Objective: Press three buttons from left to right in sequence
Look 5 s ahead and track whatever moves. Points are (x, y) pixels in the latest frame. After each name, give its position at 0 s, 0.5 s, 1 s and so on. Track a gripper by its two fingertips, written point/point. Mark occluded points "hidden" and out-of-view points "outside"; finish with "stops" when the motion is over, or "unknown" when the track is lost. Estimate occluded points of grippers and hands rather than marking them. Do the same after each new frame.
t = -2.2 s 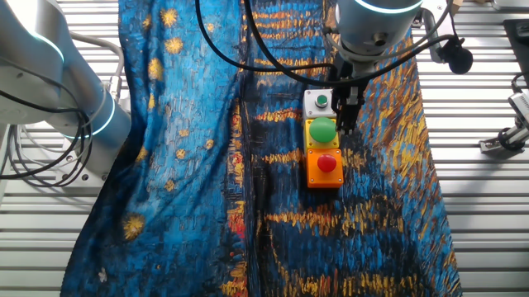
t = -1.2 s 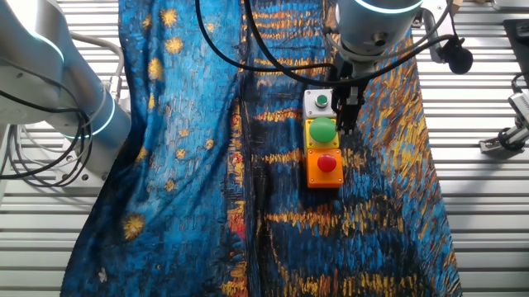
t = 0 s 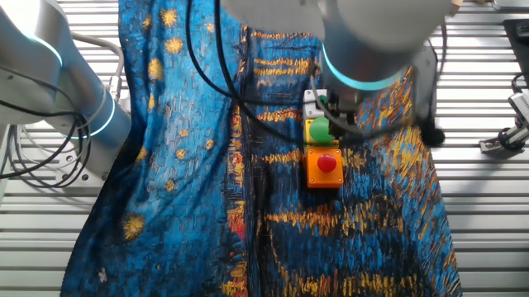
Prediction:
gripper: (336, 88)/(334, 126) (335, 90)/(334, 127) (328, 120)/(329, 133) (324, 147)/(324, 147) (341, 159)/(341, 159) (341, 161)/(341, 161) (340, 158)/(340, 158) (334, 153)/(334, 153) (336, 156)/(336, 156) (336, 159)/(336, 159) (336, 161)/(336, 161)

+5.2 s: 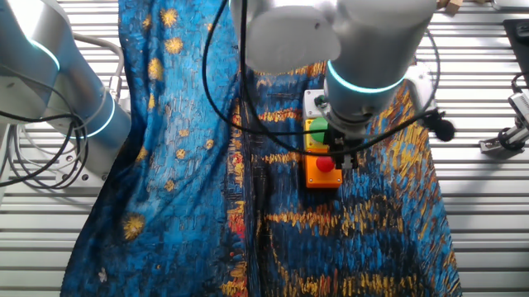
yellow box with green button: (322, 136) (322, 136) (322, 136) (322, 136) (322, 136) (322, 136) (322, 136) (304, 136) (300, 136) stops
gripper: (335, 158)/(335, 158) (336, 150)/(336, 150) (338, 128)/(338, 128) (336, 124)/(336, 124) (334, 128)/(334, 128) (334, 128)/(334, 128) (334, 129)/(334, 129) (332, 135)/(332, 135) (335, 124)/(335, 124) (338, 115)/(338, 115) (339, 107)/(339, 107)

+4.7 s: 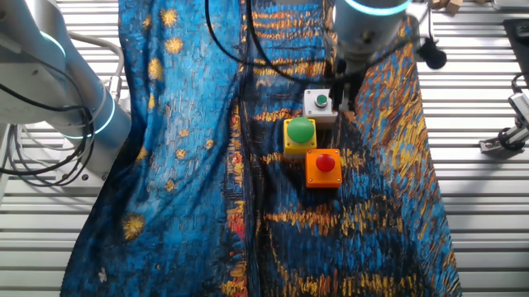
gripper: (336, 109)/(336, 109) (337, 107)/(337, 107) (338, 107)/(338, 107) (338, 107)/(338, 107) (338, 107)/(338, 107) (338, 107)/(338, 107) (338, 107)/(338, 107) (336, 106)/(336, 106) (333, 97)/(333, 97) (325, 97)/(325, 97) (325, 96)/(325, 96)

